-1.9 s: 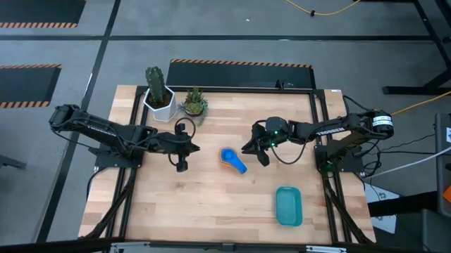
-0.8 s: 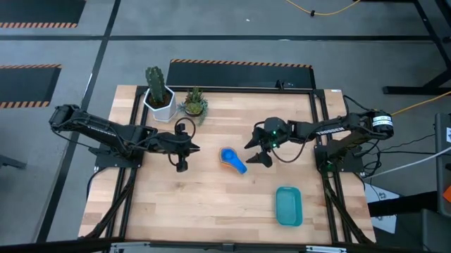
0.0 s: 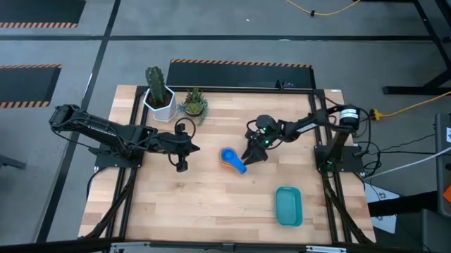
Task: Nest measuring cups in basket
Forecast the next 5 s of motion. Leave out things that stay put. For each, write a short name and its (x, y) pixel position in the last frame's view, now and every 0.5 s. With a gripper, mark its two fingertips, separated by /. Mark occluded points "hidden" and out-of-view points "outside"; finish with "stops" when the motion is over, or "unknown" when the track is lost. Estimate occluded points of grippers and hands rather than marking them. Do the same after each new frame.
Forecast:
nested colorful measuring cups: (232, 160) (230, 159) (230, 159) (230, 159) (229, 161) (229, 164) (239, 170) (269, 182) (291, 192) (297, 197) (294, 196)
robot's right gripper: (244, 164)/(242, 158) (237, 169)/(234, 164) (236, 175)/(233, 169) (235, 176)/(232, 169) (234, 175)/(232, 169) (235, 174)/(234, 172) (247, 178)/(245, 177) (285, 190)/(283, 190) (310, 198)/(308, 198) stops

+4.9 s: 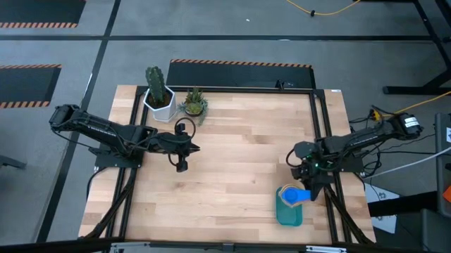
robot's right gripper: (312, 201)/(309, 200) (311, 202)/(308, 201) (310, 202)/(307, 201) (309, 202)/(306, 201) (310, 202)/(307, 201) (311, 203)/(307, 201) (313, 202)/(309, 201) (314, 202)/(312, 200) (317, 202)/(316, 199) (317, 200)/(317, 197) (318, 198)/(318, 195)

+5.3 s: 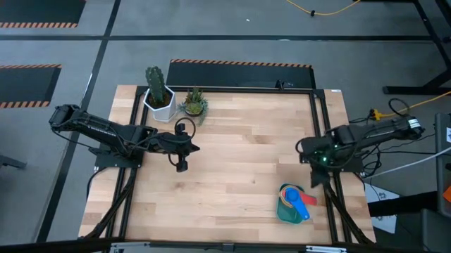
robot's left gripper: (200, 149)/(200, 149) (200, 149)/(200, 150) (206, 148)/(207, 149) (210, 146)/(210, 146) stops
robot's right gripper: (313, 189)/(313, 184) (286, 185)/(286, 182) (291, 216)/(292, 211) (296, 224)/(298, 219) (300, 221)/(302, 215) (301, 220)/(304, 214) (304, 212)/(307, 206) (301, 209)/(304, 204) (299, 217)/(301, 211) (300, 215)/(303, 210) (302, 212)/(305, 207)

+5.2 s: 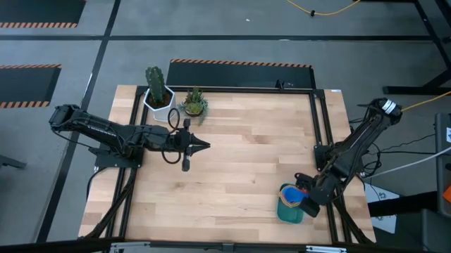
robot's left gripper: (210, 145)/(210, 146) (210, 145)/(210, 146) (207, 140)/(207, 140) (178, 139)/(178, 140) (172, 139)/(172, 140) (174, 142)/(174, 142) (174, 139)/(174, 140) stops
robot's right gripper: (304, 209)/(307, 204) (299, 208)/(300, 201) (284, 195)/(283, 187) (284, 177)/(281, 167) (300, 164)/(295, 154) (301, 162)/(296, 152) (293, 169)/(288, 159) (294, 164)/(289, 156) (302, 157)/(299, 148) (287, 154)/(286, 145) (284, 150)/(283, 142)

